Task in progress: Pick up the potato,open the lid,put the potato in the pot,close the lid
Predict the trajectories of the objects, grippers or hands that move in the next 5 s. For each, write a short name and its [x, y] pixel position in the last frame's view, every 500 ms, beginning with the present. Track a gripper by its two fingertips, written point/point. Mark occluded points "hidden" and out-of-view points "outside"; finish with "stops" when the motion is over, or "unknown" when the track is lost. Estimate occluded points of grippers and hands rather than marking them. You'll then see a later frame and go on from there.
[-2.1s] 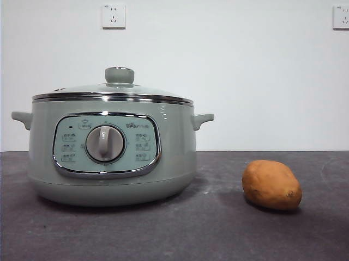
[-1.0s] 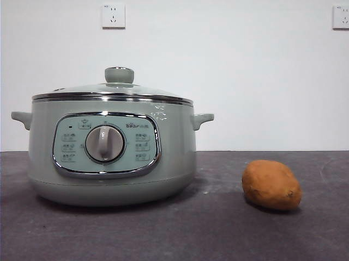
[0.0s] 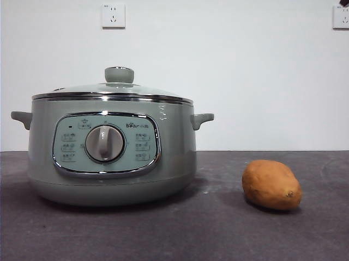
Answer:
orange-brown potato: [272, 185] [272, 185] [272, 185] [274, 185] [321, 103] [326, 86] [324, 86] [304, 75] [220, 35] [146, 53] hidden
left black gripper: outside outside outside outside [42, 33]/[61, 4] [104, 65]/[136, 51] [106, 82]/[136, 78] [105, 77]/[133, 73] outside outside outside
right black gripper: [305, 0]/[341, 5] [264, 77]/[325, 100] [236, 165]/[300, 171] [245, 188]/[295, 183] [287, 106]/[339, 101] [291, 89]/[342, 82] [290, 88]/[341, 82] [272, 76]/[323, 73] [195, 28]/[244, 41] [118, 75]/[157, 85] [101, 129]/[142, 135]

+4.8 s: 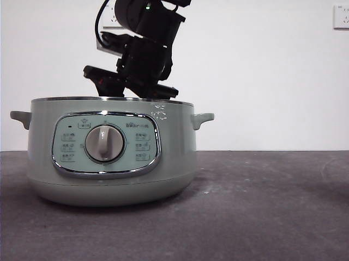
glass pot lid with knob: hidden hidden hidden [78, 4] [121, 54] [117, 69] [113, 83] [113, 86] stops
left black gripper: outside outside outside outside [121, 32]/[149, 36] [118, 49]/[145, 55] [111, 70]/[140, 72] [109, 76]/[138, 76] [109, 80]/[137, 79] [102, 47]/[130, 44] outside
right black gripper: [107, 128]/[143, 134] [92, 131]/[139, 137] [104, 74]/[149, 84] outside outside outside outside outside outside outside outside

